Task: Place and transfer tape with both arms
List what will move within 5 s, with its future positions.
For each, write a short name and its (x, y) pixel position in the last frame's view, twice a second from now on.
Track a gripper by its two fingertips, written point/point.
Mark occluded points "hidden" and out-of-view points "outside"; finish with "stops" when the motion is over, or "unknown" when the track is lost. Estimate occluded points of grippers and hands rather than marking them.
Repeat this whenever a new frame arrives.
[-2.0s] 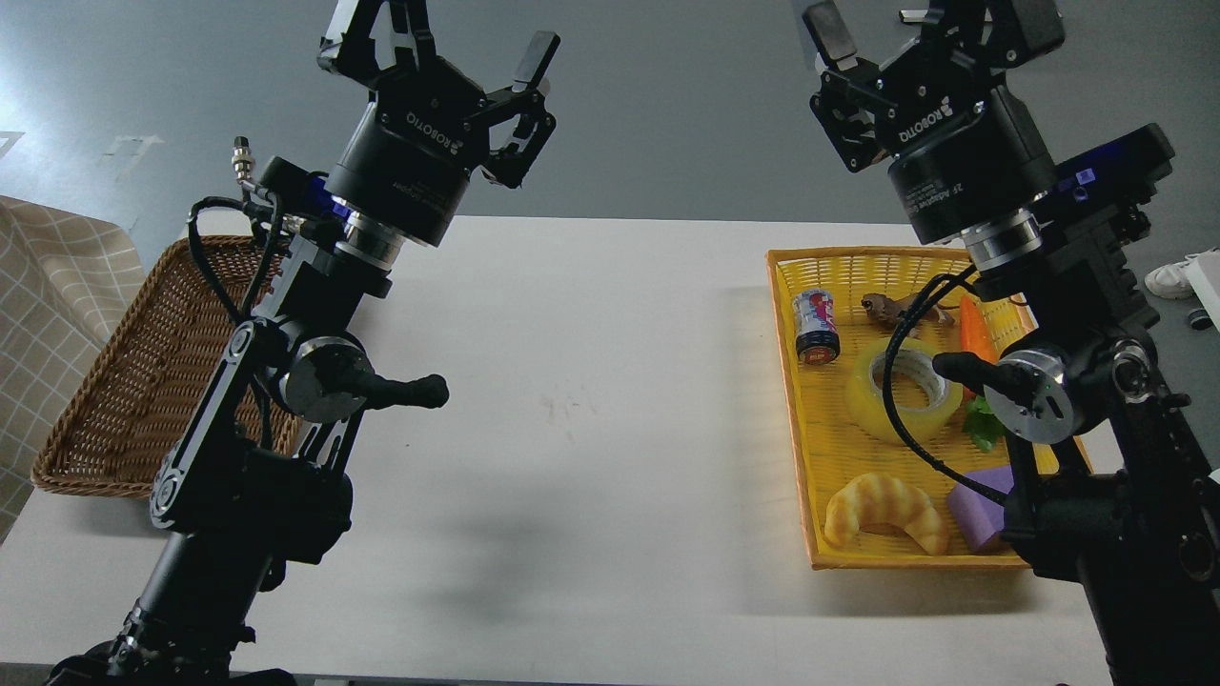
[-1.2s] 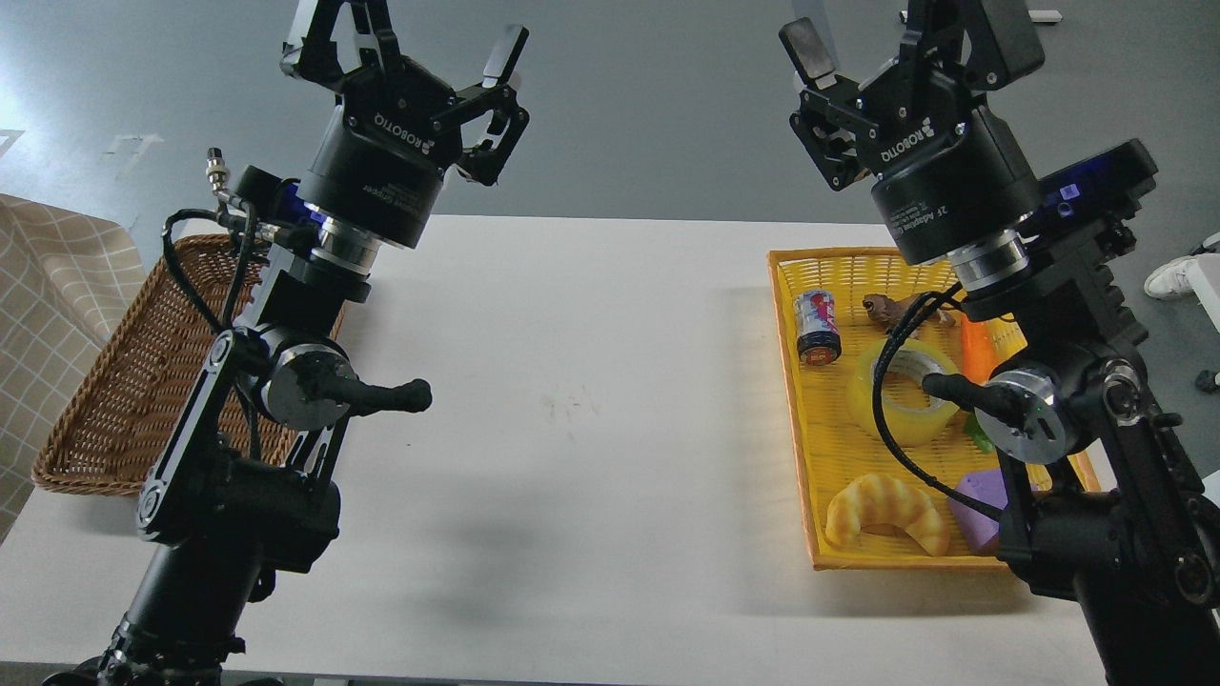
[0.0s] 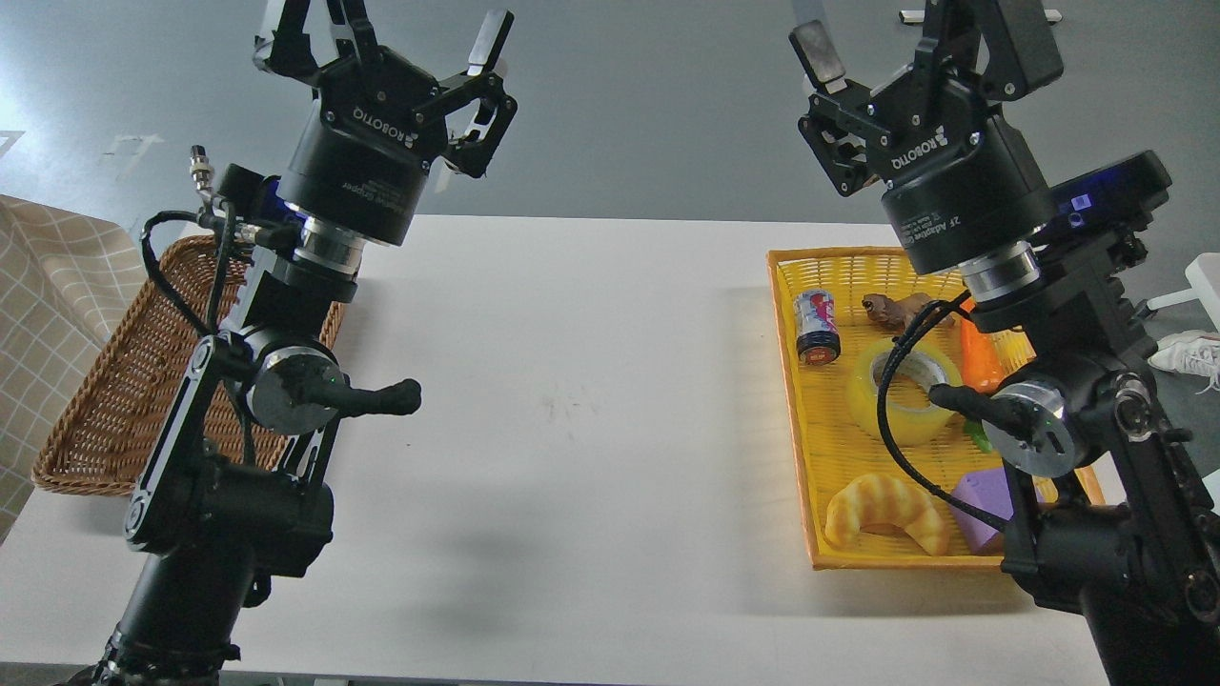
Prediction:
robot's left gripper: outside/(490, 8) outside/(492, 6) outside/(482, 33) outside/(482, 39) outside/(479, 58) outside/(475, 74) (376, 5)/(475, 87) (375, 14)/(474, 95) stops
robot's right gripper: outside/(805, 23) outside/(808, 18) outside/(897, 31) (1011, 180)/(1075, 198) (956, 303)/(1030, 303) (930, 329)/(1003, 325) (937, 358)/(1003, 353) (934, 362)/(996, 357) (926, 365)/(987, 361) (912, 367)/(966, 363) (916, 368)/(957, 365)

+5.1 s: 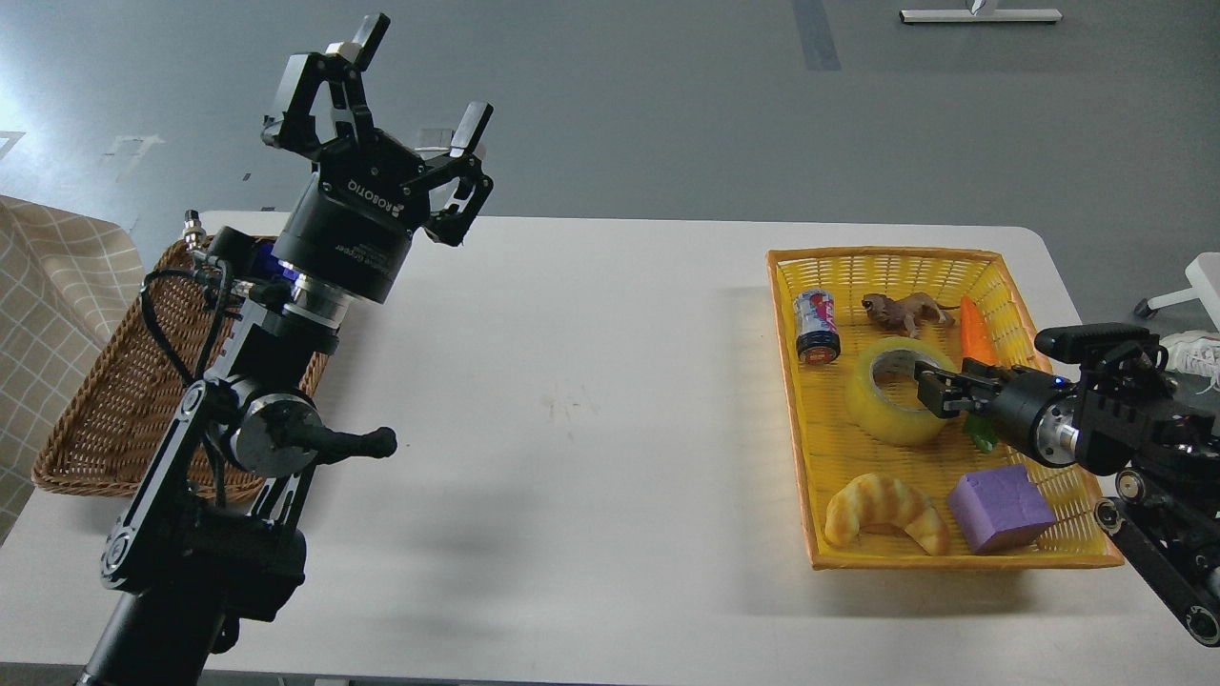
yellow tape roll: (905, 391) (905, 391) (900, 391) (903, 355) (776, 255) (612, 317) (602, 379) (591, 406) stops
robot's left gripper: (375, 19)/(473, 100) (377, 22)/(474, 102) (378, 28)/(473, 107) (381, 31)/(475, 109) (391, 34)/(483, 113) (380, 31)/(474, 109) (368, 43)/(463, 119) (369, 52)/(462, 127) (368, 62)/(461, 136) (377, 62)/(469, 137) (390, 57)/(479, 136)
robot's right gripper: (916, 370)/(957, 367) (922, 377)/(951, 375) (929, 375)/(943, 374) (935, 346)/(949, 346) (821, 233)/(834, 230) (632, 298)/(644, 293) (623, 351)/(637, 344) (616, 376)/(639, 366) (612, 267)/(678, 253) (620, 34)/(689, 45) outside

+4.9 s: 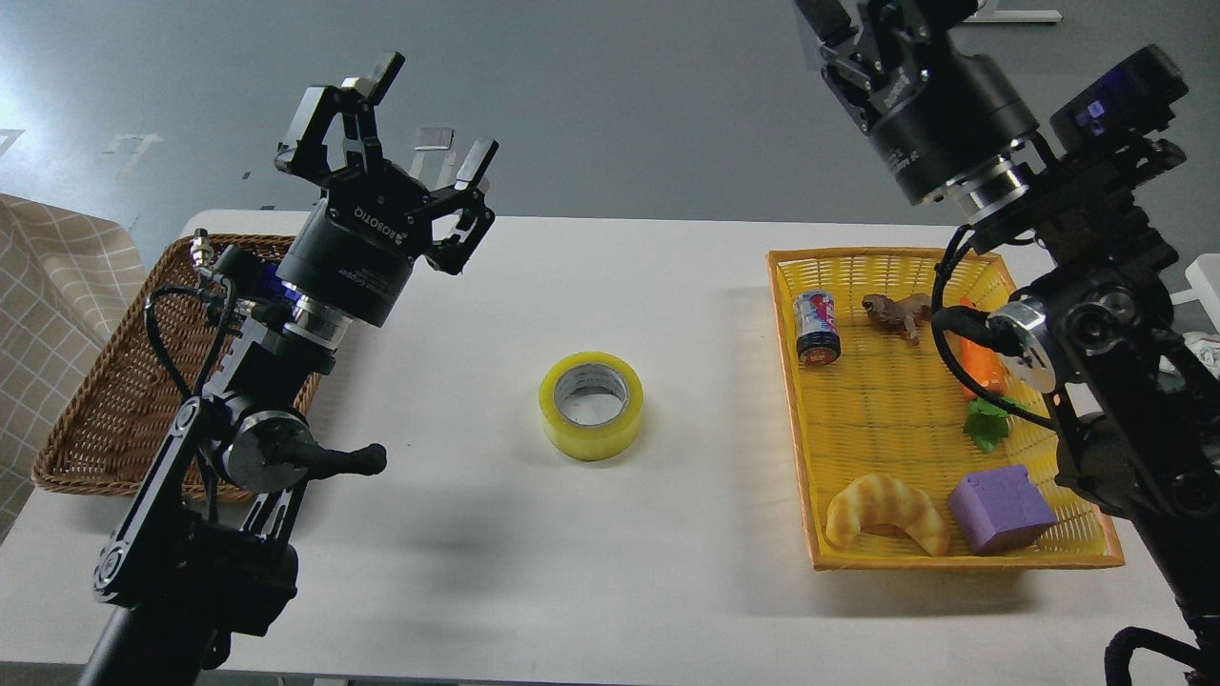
robot's left gripper: (391, 58)/(481, 136) outside/(431, 64) (562, 138)/(516, 146) (627, 275)/(568, 256) (653, 351)/(597, 321) (616, 335)/(560, 305) (615, 364)/(562, 323) (604, 367)/(551, 329) (606, 374)/(554, 337) (598, 389)/(554, 357) (575, 383)/(566, 376)
robot's right gripper: outside outside/(907, 4) outside/(898, 9) outside/(897, 14) outside/(893, 17) outside/(907, 36) outside/(899, 59) outside/(897, 89) (997, 10)/(898, 99) (998, 21)/(901, 109) (996, 41)/(901, 126)

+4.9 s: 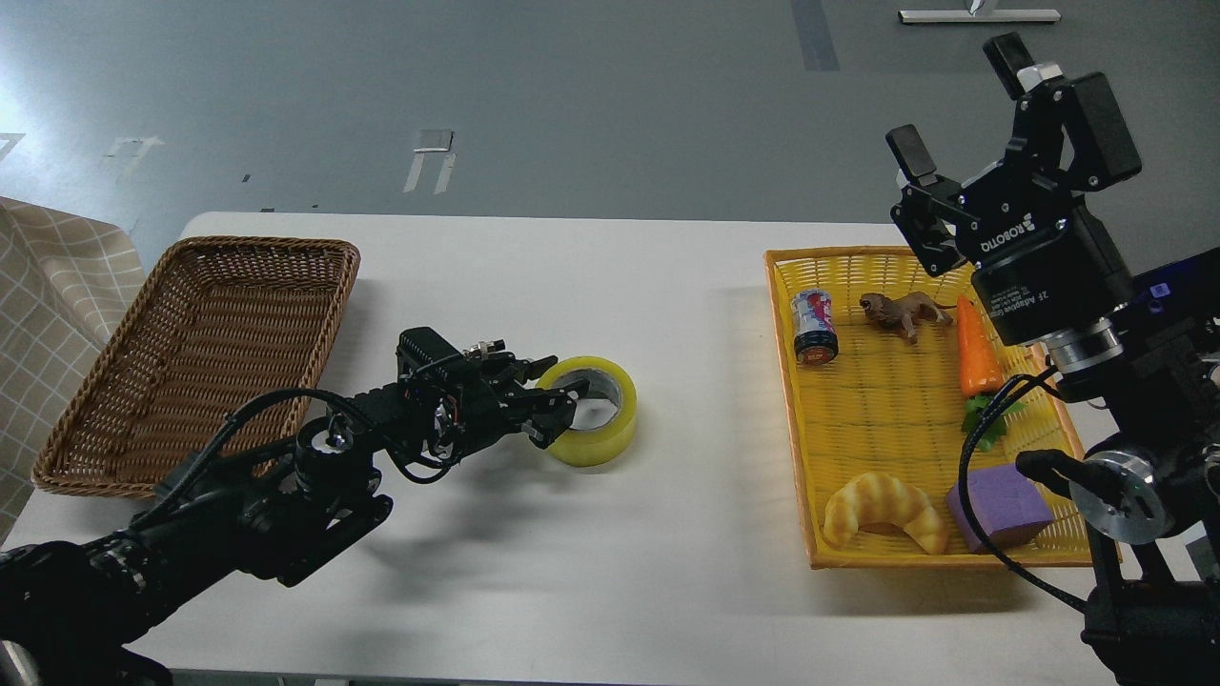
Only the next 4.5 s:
yellow tape roll: (585, 410) (578, 406) (551, 273) (391, 251) (251, 287) (225, 340) (228, 355) stops
robot's left gripper: (577, 384)/(565, 375) (570, 367)/(567, 365) (530, 240)/(527, 238) (360, 207)/(356, 205) (207, 263)/(201, 260) (217, 332)/(165, 311) (203, 313)/(127, 298) (276, 158)/(225, 186) (482, 48)/(472, 103) (565, 64)/(582, 137)
robot's right gripper: (996, 40)/(901, 125) (993, 54)/(901, 137) (988, 60)/(896, 142) (977, 71)/(887, 152) (973, 74)/(883, 154) (967, 84)/(879, 163) (967, 93)/(880, 170) (964, 103)/(876, 179) (960, 107)/(878, 182) (936, 38)/(868, 121)

